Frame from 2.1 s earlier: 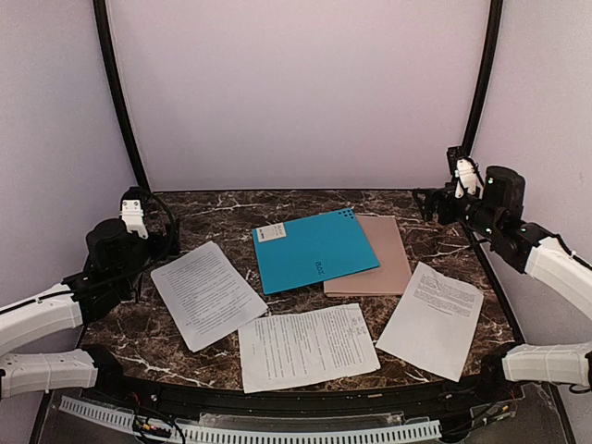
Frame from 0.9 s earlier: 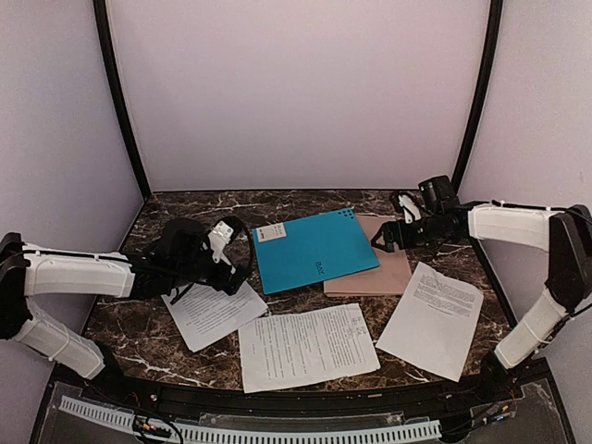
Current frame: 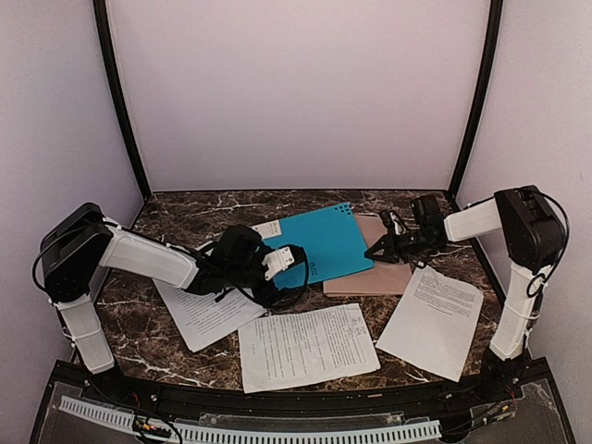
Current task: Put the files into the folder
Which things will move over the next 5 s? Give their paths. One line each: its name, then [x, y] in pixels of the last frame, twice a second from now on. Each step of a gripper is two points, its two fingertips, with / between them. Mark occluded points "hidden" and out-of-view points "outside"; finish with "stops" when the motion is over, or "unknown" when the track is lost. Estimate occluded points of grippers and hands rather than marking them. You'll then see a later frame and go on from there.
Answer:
teal folder with black interior: [313, 246] [315, 245] [318, 244] [328, 237] [331, 236] [325, 251] [318, 266] [315, 266] [315, 266] [314, 262] [335, 238]
robot's left gripper: [282, 262]/[295, 293] [304, 255]/[308, 290] [308, 264]/[308, 289] [308, 263]/[308, 265] [310, 257]/[311, 259] [314, 276]/[315, 278] [338, 270]/[339, 270] [317, 258]/[330, 268] [233, 243]/[252, 258] [237, 239]/[257, 253] [255, 244]/[267, 278]
robot's right gripper: [366, 255]/[367, 255] [370, 244]/[370, 244] [374, 246]/[374, 247] [378, 245]/[380, 248] [373, 236]/[386, 249] [378, 226]/[393, 237] [385, 232]/[403, 242] [381, 244]/[399, 254] [371, 253]/[388, 265] [359, 258]/[364, 264] [385, 222]/[385, 222]

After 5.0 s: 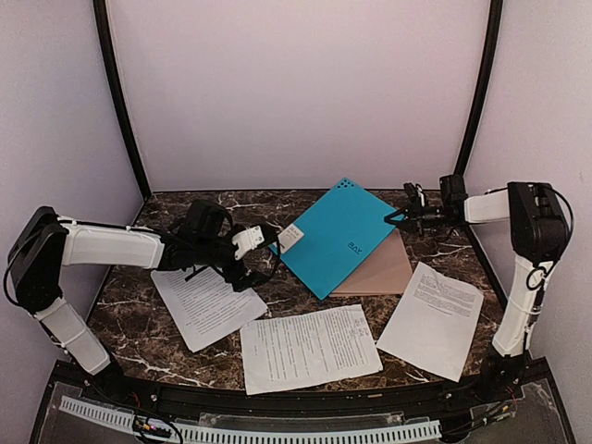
teal folder with black interior: [337, 237] [334, 256] [334, 263] [334, 265] [336, 263] [345, 253] [337, 249] [321, 250] [312, 252] [317, 263] [314, 271]
white document with half-page text: [432, 320] [432, 320] [432, 320] [432, 320] [432, 320] [432, 320] [432, 320] [434, 321] [440, 324] [447, 331] [449, 333]
robot's left gripper: [257, 244]/[268, 279] [270, 246]/[271, 285] [274, 250]/[270, 288] [281, 250]/[276, 285] [296, 261]/[291, 287] [308, 267]/[308, 269] [289, 246]/[290, 247] [270, 244]/[271, 244] [251, 232]/[252, 232] [268, 236]/[268, 236] [258, 228]/[259, 228]
robot's right gripper: [385, 220]/[385, 221] [382, 240]/[383, 241] [383, 240]/[385, 245] [383, 241]/[385, 246] [383, 241]/[385, 246] [382, 237]/[387, 249] [392, 197]/[400, 214] [382, 213]/[398, 224] [379, 222]/[397, 228] [373, 233]/[390, 237] [368, 244]/[386, 246]

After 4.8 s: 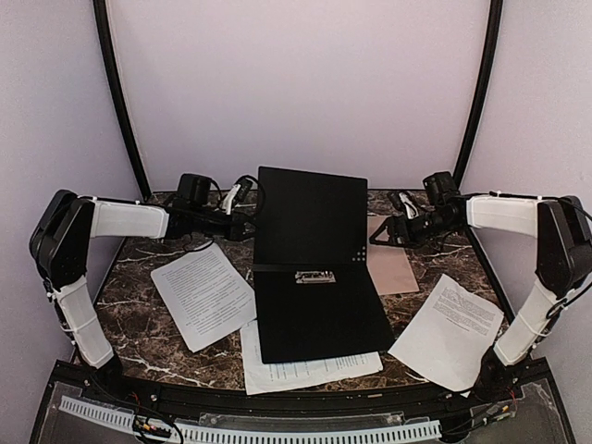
teal folder with black interior: [314, 268] [312, 276] [310, 283] [308, 284] [304, 288] [303, 289] [302, 290] [304, 289] [305, 289] [301, 291] [298, 293]
robot's left gripper: [263, 229]/[263, 229] [237, 225]/[258, 228] [250, 246]/[269, 247] [267, 262]/[282, 259] [264, 267]/[280, 263] [274, 282]/[285, 279] [282, 282]/[288, 279] [287, 282]/[288, 281] [291, 280]/[292, 280] [286, 284]/[286, 284] [283, 285]/[283, 285]
robot's right gripper: [370, 240]/[388, 243] [353, 254]/[373, 250] [330, 264]/[344, 255] [316, 273]/[325, 261] [311, 284]/[318, 271] [314, 288]/[321, 275] [314, 287]/[321, 275] [314, 288]/[322, 276] [313, 293]/[324, 273] [313, 292]/[323, 274] [308, 293]/[315, 278]

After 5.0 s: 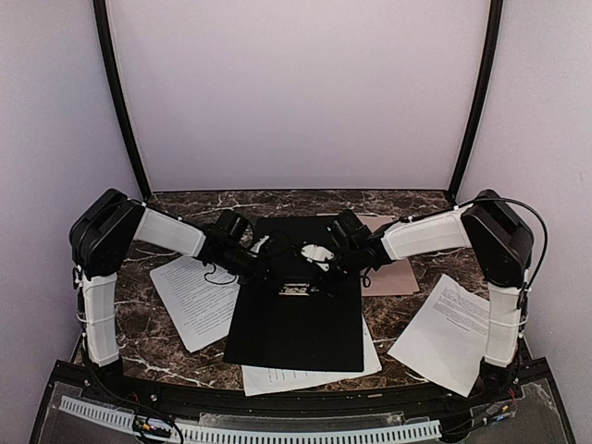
robot's left gripper: [283, 285]/[283, 285] [282, 285]/[282, 285] [279, 288]/[280, 288] [279, 289]/[280, 289] [280, 282]/[281, 282] [295, 274]/[300, 273] [320, 277]/[328, 276] [321, 270]/[334, 274] [216, 255]/[250, 259] [156, 292]/[188, 283] [148, 306]/[178, 291]
robot's right gripper: [307, 293]/[314, 278] [307, 294]/[313, 282] [306, 293]/[312, 282] [306, 293]/[312, 283] [303, 293]/[313, 278] [312, 294]/[326, 275] [324, 298]/[343, 281] [332, 298]/[354, 282] [308, 276]/[332, 258] [230, 284]/[252, 267] [217, 289]/[239, 278]

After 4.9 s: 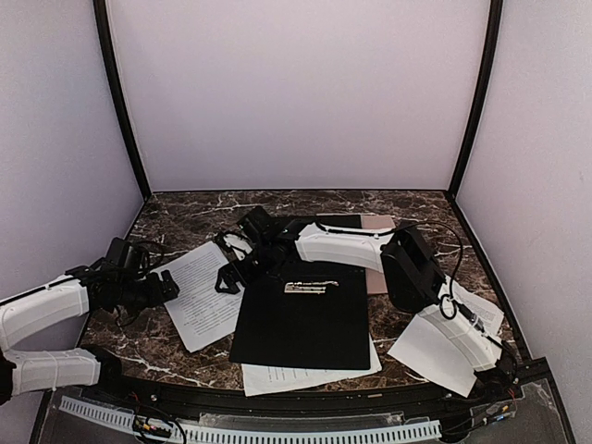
stack of printed pages: [207, 294] [207, 294] [207, 296] [207, 300] [207, 302] [207, 300] [204, 287] [203, 276] [212, 271] [216, 272] [220, 266]
robot's left gripper: [147, 301]/[178, 288] [158, 308]/[183, 294] [167, 306]/[183, 292] [167, 306]/[181, 294] [166, 307]/[180, 297] [165, 308]/[180, 299] [156, 304]/[174, 292] [151, 282]/[174, 267] [165, 275]/[186, 258] [186, 265]/[197, 250] [195, 255]/[197, 252]
robot's right gripper: [217, 289]/[239, 277] [218, 289]/[240, 279] [219, 292]/[240, 285] [218, 295]/[236, 292] [220, 298]/[231, 299] [222, 299]/[224, 300] [226, 289]/[227, 290] [223, 270]/[223, 270] [235, 265]/[236, 265] [240, 266]/[240, 267] [243, 269]/[243, 269]

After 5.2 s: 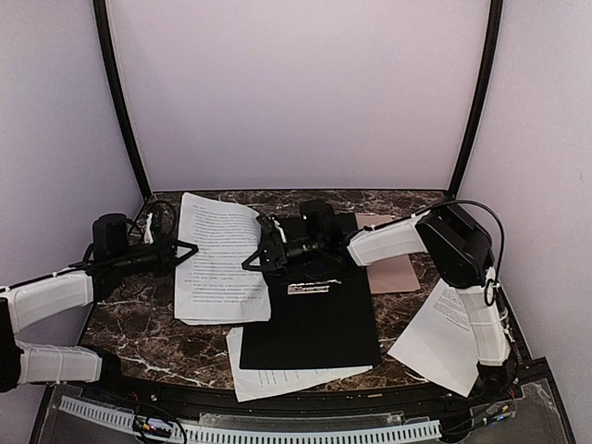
stack of printed pages: [221, 262] [242, 257] [249, 271] [255, 281] [262, 289] [280, 303] [312, 308] [310, 326] [311, 330] [309, 326] [310, 325]
robot's left gripper: [197, 248]/[197, 248] [216, 237]/[216, 237] [233, 246]/[233, 246] [250, 272]/[250, 273] [251, 274]/[251, 274] [223, 228]/[243, 253] [211, 215]/[238, 238] [219, 227]/[247, 248] [223, 233]/[251, 254] stops
robot's right gripper: [244, 266]/[248, 270] [282, 236]/[296, 229] [316, 227]/[333, 208] [314, 251]/[317, 227] [307, 265]/[307, 264] [323, 287]/[323, 286] [356, 284]/[356, 284] [354, 312]/[355, 312] [357, 315]/[358, 315] [354, 310]/[355, 310] [355, 310]/[356, 310]

